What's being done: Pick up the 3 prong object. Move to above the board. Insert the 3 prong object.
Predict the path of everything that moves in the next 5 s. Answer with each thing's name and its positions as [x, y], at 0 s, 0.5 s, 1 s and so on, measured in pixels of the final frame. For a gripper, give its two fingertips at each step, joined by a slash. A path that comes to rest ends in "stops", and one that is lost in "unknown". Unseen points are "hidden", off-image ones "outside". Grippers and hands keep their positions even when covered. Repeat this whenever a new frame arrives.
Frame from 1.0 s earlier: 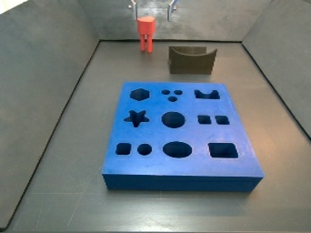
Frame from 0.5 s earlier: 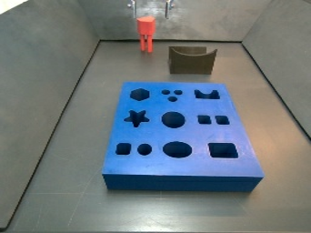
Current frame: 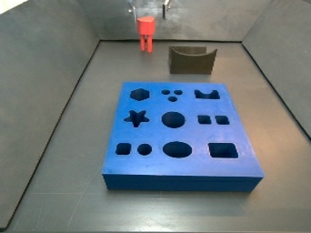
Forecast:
red three-prong peg: [146, 33] [150, 33] [150, 32] [148, 32] [150, 29] [157, 16] [161, 2] [159, 0] [155, 0] [151, 0] [149, 0]
gripper: [163, 20]/[138, 23] [157, 27]/[143, 30] [156, 26]/[146, 28] [154, 27]/[144, 29] [157, 25]/[146, 27] [164, 9]/[152, 11] outside outside outside outside outside

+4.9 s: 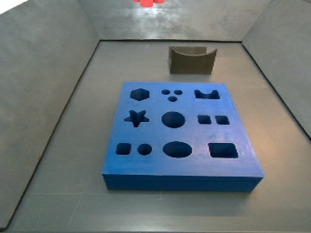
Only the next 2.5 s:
red three-prong peg: [148, 0] [151, 2] [164, 17] [172, 37] [175, 53] [177, 69]
gripper: outside outside outside [190, 37]/[168, 37] [190, 55]/[170, 55] [189, 63]/[170, 62]

